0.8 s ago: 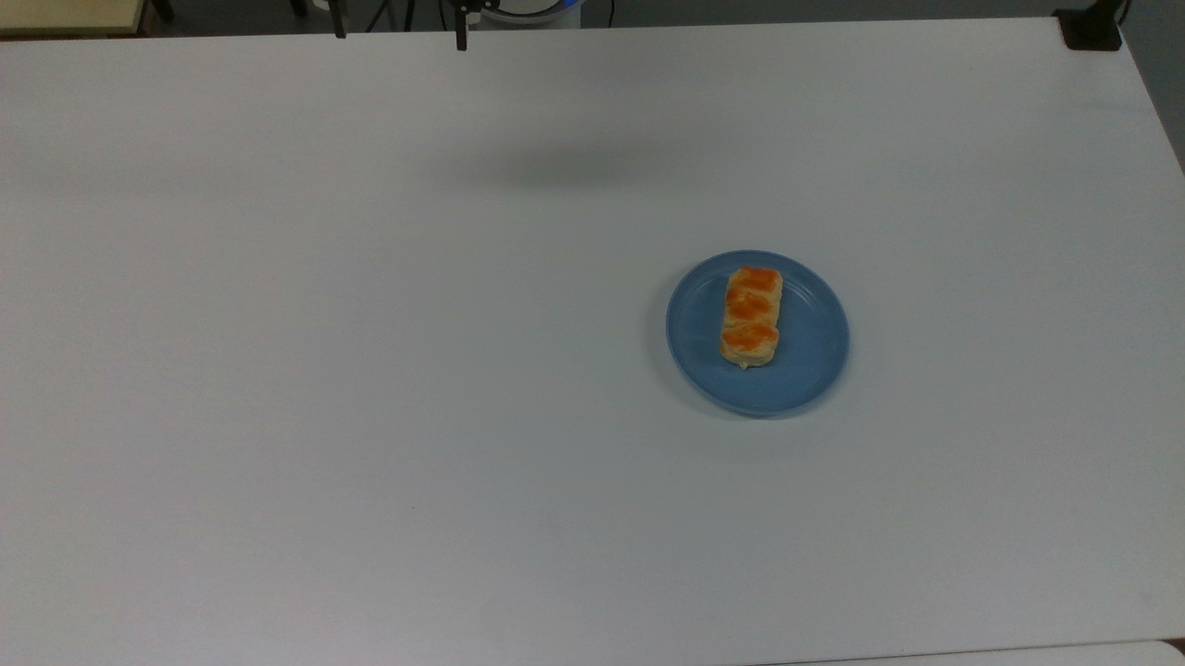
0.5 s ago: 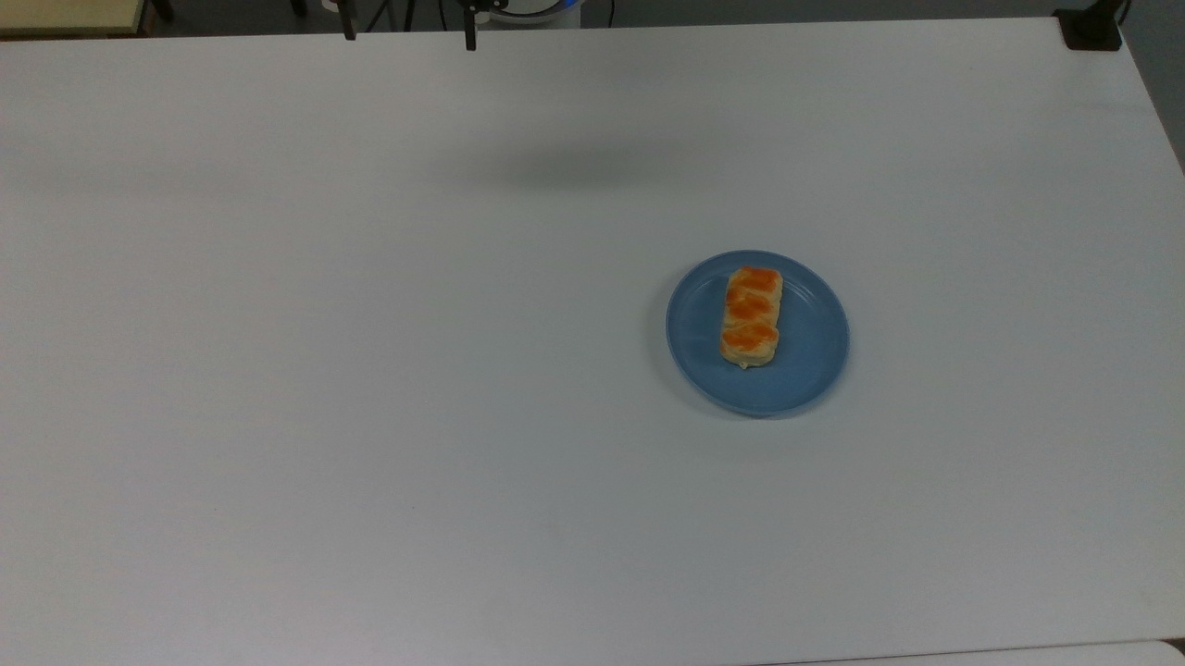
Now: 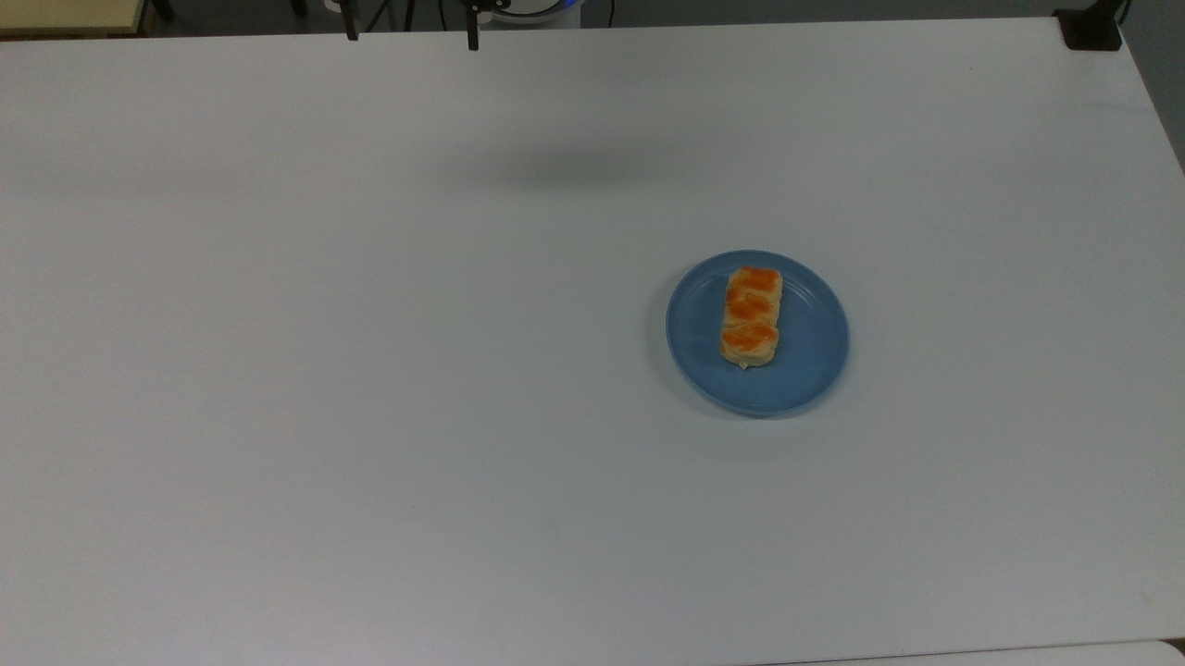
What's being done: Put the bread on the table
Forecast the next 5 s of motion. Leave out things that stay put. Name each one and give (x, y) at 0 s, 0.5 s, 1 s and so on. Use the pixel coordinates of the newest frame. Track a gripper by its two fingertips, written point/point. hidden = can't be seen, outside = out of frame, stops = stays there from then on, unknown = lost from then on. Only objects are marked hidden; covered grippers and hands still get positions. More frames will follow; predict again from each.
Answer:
toasted bread roll: (752, 316) (752, 316) (752, 316) (752, 316) (752, 316) (752, 316) (752, 316) (753, 317) (769, 323) (708, 290) (539, 274)
gripper: (361, 38)/(469, 47) (361, 38)/(469, 47) (363, 39)/(472, 48) (369, 43)/(477, 50) (438, 93)/(540, 89) (598, 209)/(690, 210) (692, 286)/(778, 297) (723, 300)/(802, 312) (758, 313)/(792, 316) (723, 285)/(733, 286) (523, 258)/(534, 257)

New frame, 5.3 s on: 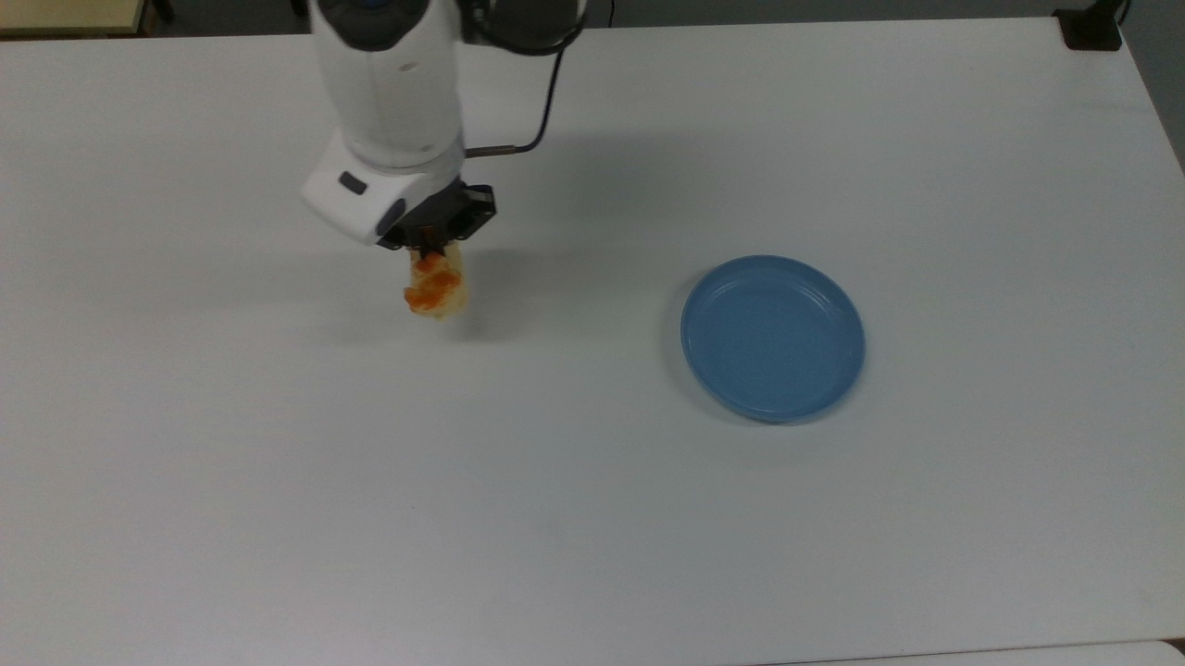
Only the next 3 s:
toasted bread roll: (435, 266) (347, 284) (308, 299) stops
gripper: (432, 256)/(443, 254) (339, 272)/(350, 271) (301, 295)/(315, 293) (255, 289)/(329, 284) (216, 192)/(308, 204) (229, 24)/(332, 39) outside

